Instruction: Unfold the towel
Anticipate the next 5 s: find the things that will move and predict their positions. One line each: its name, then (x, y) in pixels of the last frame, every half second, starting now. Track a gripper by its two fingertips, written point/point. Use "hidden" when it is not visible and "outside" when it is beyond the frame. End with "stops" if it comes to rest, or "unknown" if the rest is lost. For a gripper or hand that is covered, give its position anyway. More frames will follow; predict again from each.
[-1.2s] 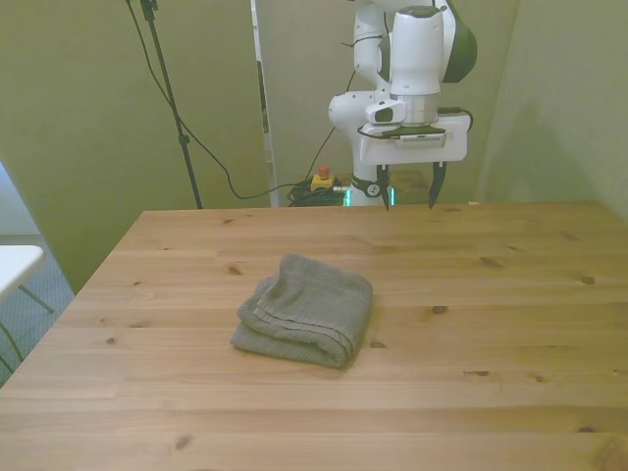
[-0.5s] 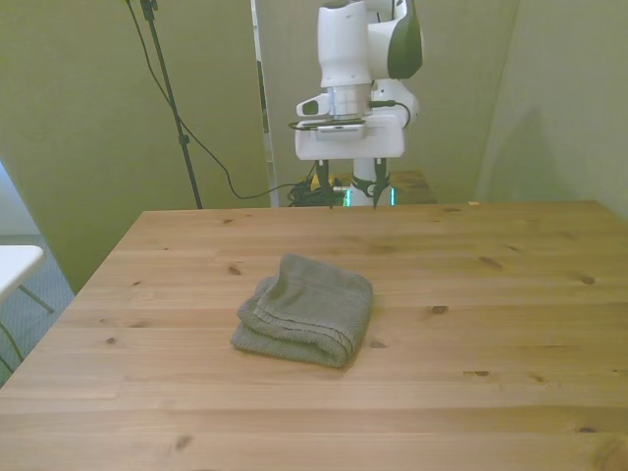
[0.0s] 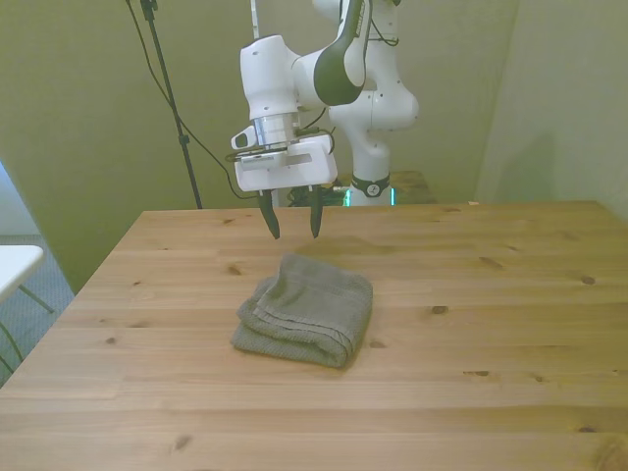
gripper: (280, 231)/(315, 231) (270, 251)/(304, 246) (293, 259)/(326, 246) (280, 254)/(310, 241) (278, 264)/(307, 252) (285, 271)/(315, 256) (291, 276)/(316, 263) (296, 274)/(309, 267) (301, 270)/(302, 270) (313, 270)/(313, 270) (346, 252)/(346, 252)

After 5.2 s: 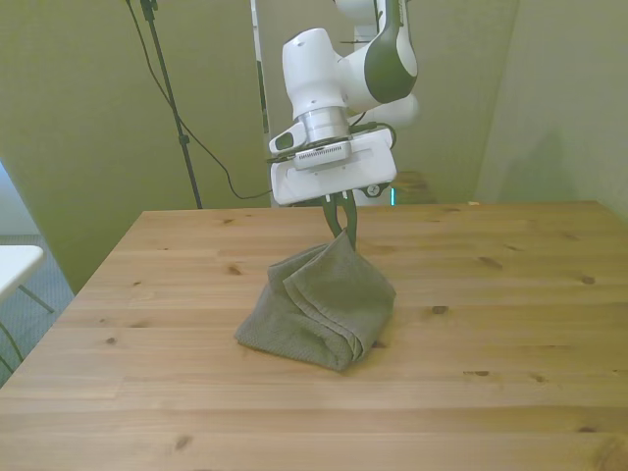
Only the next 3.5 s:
gray towel: (320, 307) (332, 313) (345, 320) (357, 326) (375, 331) (390, 336) stops
gripper: (347, 248)/(347, 248) (358, 256)/(358, 256) (410, 272)/(410, 272) (452, 279)/(452, 279) (466, 282)/(466, 282) (471, 276)/(483, 274) (439, 233)/(478, 234) (441, 163)/(483, 167)

